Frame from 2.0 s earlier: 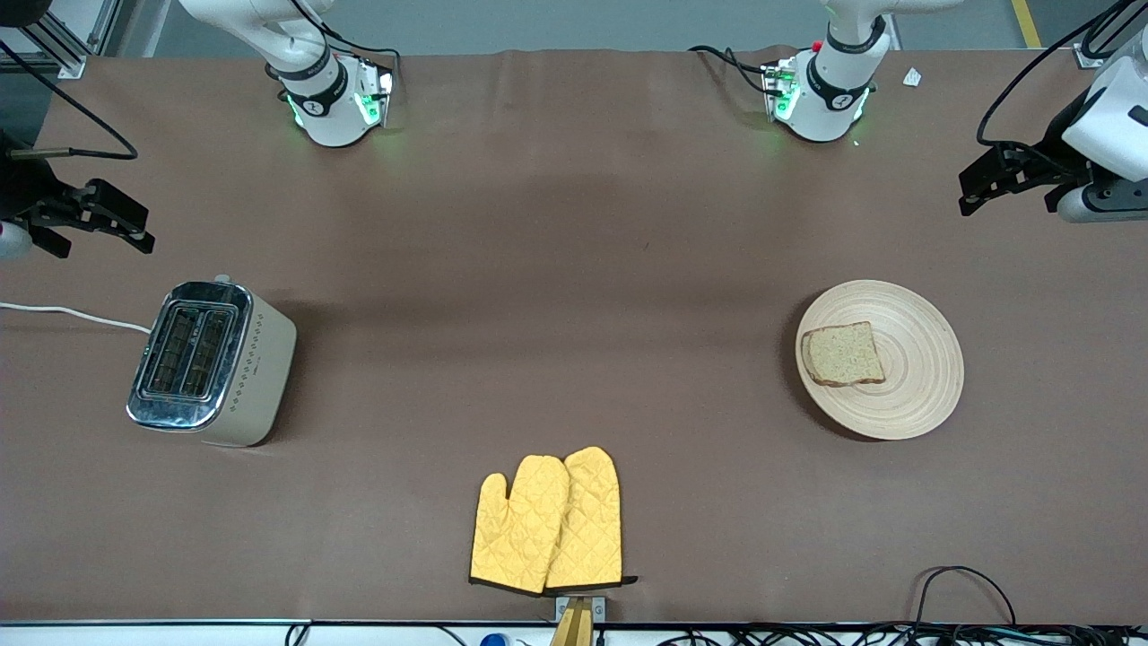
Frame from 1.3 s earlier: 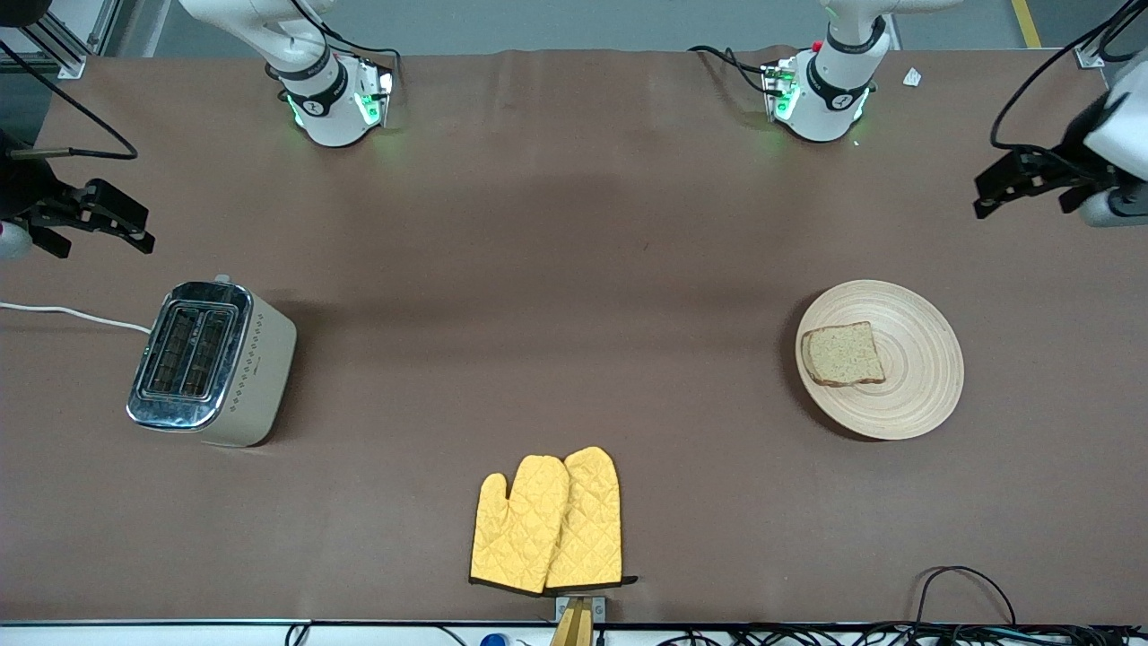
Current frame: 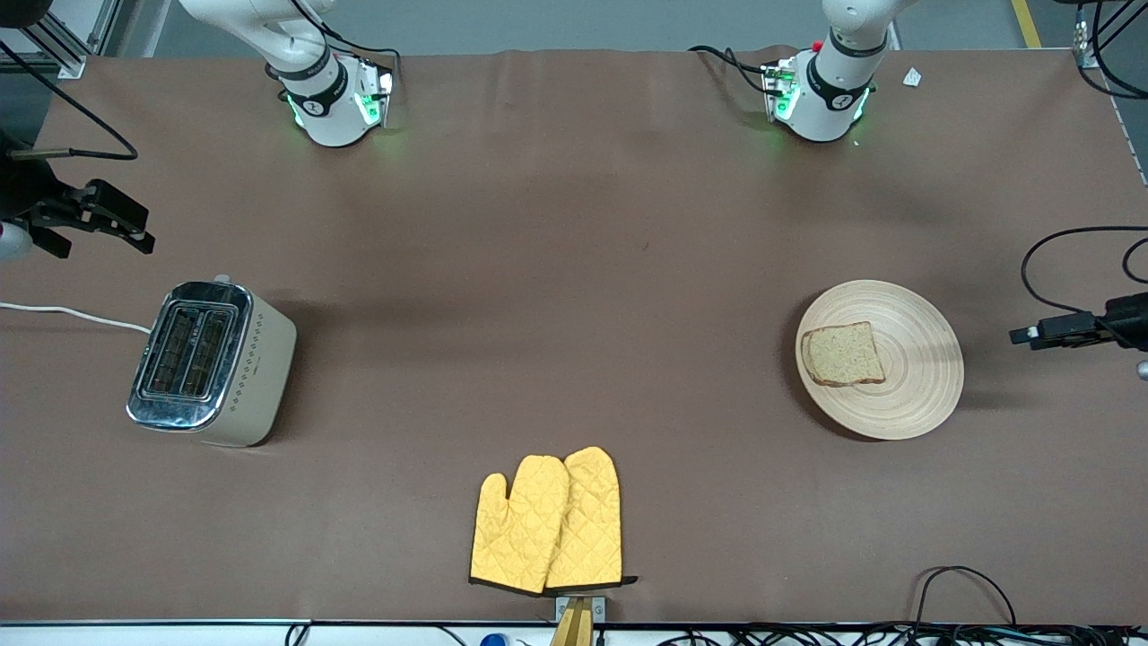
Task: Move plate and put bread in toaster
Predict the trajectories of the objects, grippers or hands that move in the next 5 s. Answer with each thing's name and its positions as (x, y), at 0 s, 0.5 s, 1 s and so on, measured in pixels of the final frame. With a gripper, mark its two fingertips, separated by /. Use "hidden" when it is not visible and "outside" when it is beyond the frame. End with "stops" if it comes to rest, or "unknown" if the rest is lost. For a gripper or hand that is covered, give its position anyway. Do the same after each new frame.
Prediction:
round wooden plate: (879, 359) (879, 359) (879, 359) (876, 359) (837, 357) (748, 338) (644, 333) (585, 337) (572, 344) stops
slice of bread: (843, 353) (843, 353) (843, 353) (838, 355) (799, 350) (712, 326) (610, 319) (552, 325) (538, 335) stops
robot's left gripper: (1014, 338)/(1033, 344) (968, 355)/(977, 364) (953, 360)/(958, 366) (946, 363)/(947, 364) (914, 367)/(914, 369) (817, 365)/(818, 367) (713, 360)/(714, 363) (645, 357)/(647, 360) (631, 361)/(633, 363) (636, 367)/(650, 375) (716, 405)/(743, 409)
robot's right gripper: (72, 251)/(149, 247) (72, 251)/(150, 247) (72, 251)/(150, 247) (72, 251)/(150, 247) (72, 251)/(150, 247) (73, 251)/(150, 247) (73, 252)/(150, 248) (74, 252)/(151, 248) (106, 291)/(178, 288) (196, 335)/(254, 332) (354, 337)/(410, 339)

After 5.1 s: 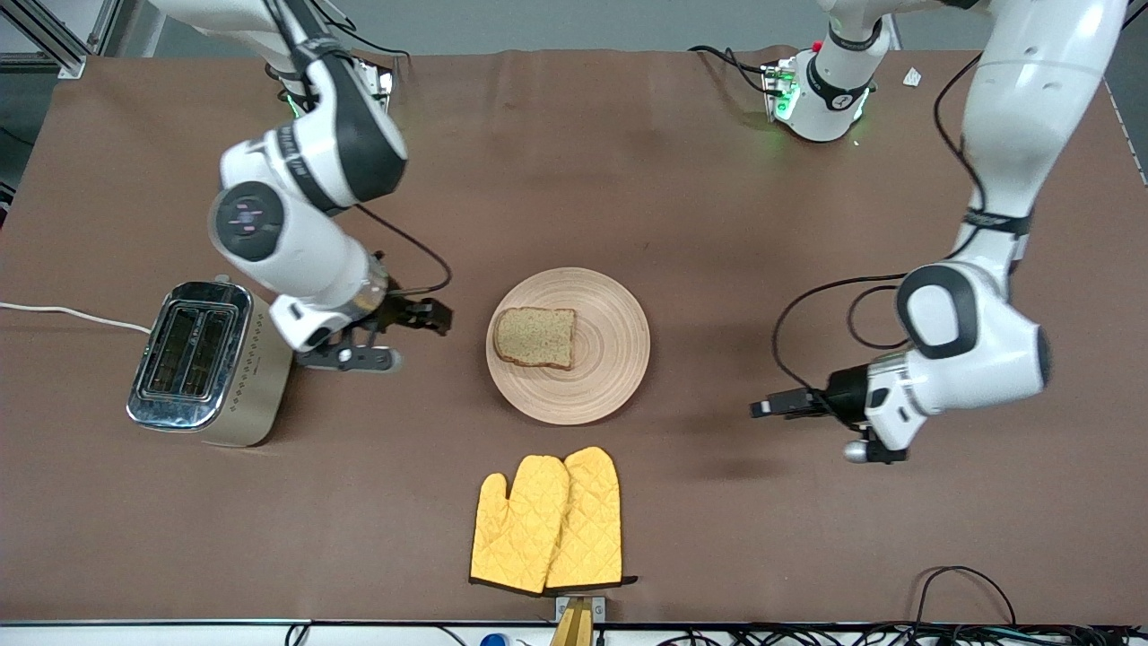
robot's left gripper: (752, 412)/(783, 413) (874, 366)/(930, 365) (948, 290)/(1023, 286) (965, 222)/(1044, 217) (952, 223)/(1027, 219) (954, 223)/(1029, 219) (974, 226)/(1048, 220) stops
robot's right gripper: (387, 326)/(443, 329) (458, 302)/(508, 307) (465, 315)/(513, 321) (476, 315)/(519, 320) (480, 321)/(521, 327) (491, 319)/(524, 324) (492, 323)/(518, 327) (489, 327)/(516, 331) stops

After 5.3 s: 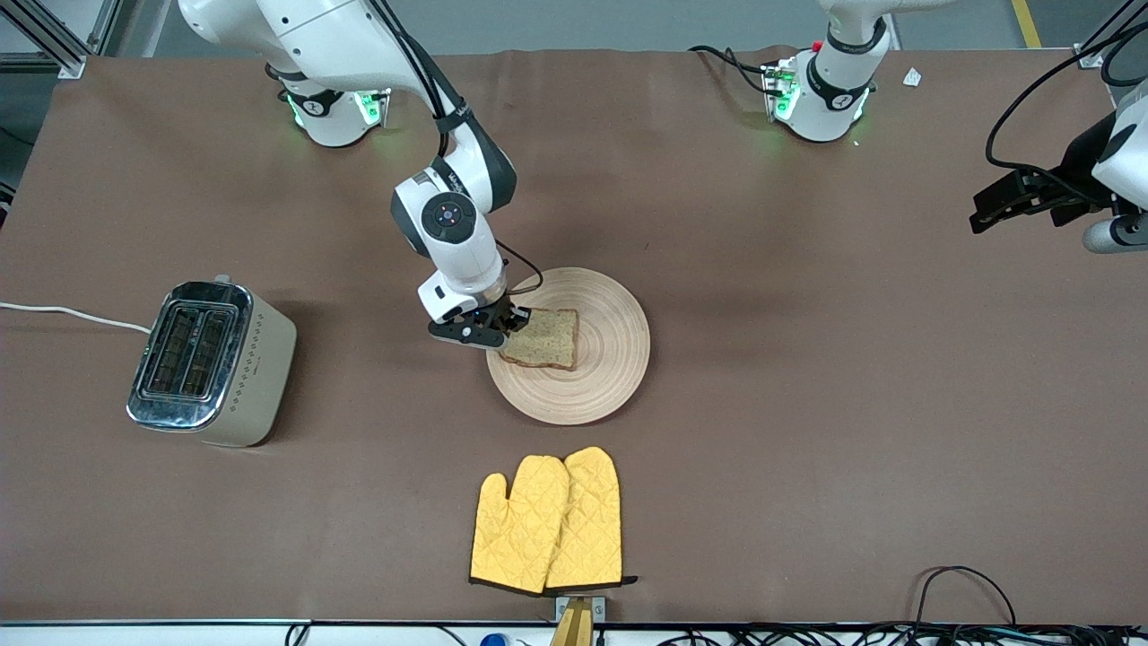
slice of bread: (538, 337) (540, 339) (540, 339) (540, 339) (541, 341) (542, 344) (489, 315) (374, 291) (299, 307) (234, 331) (169, 354)
robot's right gripper: (495, 331)/(507, 333) (495, 334)/(507, 336) (499, 334)/(505, 335) (502, 336)/(504, 336) (506, 337)/(506, 337) (516, 336)/(516, 336) (467, 297)/(468, 297) (344, 258)/(345, 258) (245, 243)/(246, 243) (184, 280)/(185, 280) (142, 325)/(144, 325)

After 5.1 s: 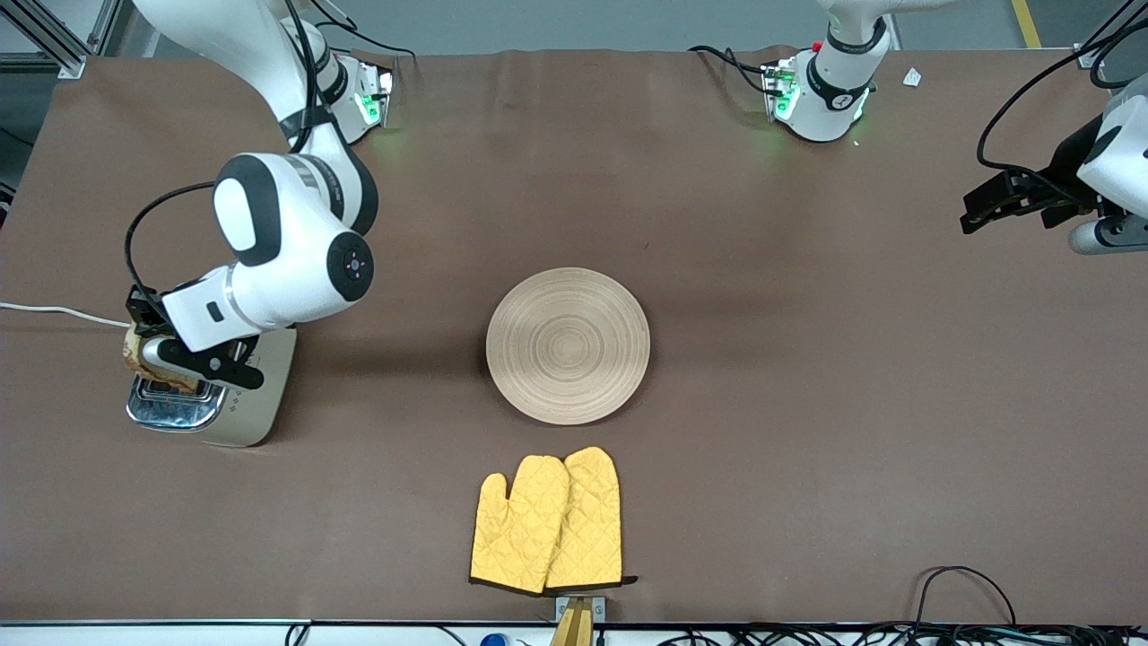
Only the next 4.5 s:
slice of bread: (161, 357) (163, 358) (164, 358) (167, 359) (179, 359) (188, 359) stops
robot's right gripper: (139, 327)/(140, 328) (145, 331)/(147, 331) (145, 336)/(147, 336) (139, 341)/(141, 341) (147, 344)/(149, 345) (127, 340)/(170, 353) (148, 332)/(215, 357) (129, 299)/(203, 323) (36, 260)/(115, 269) (2, 224)/(83, 231)

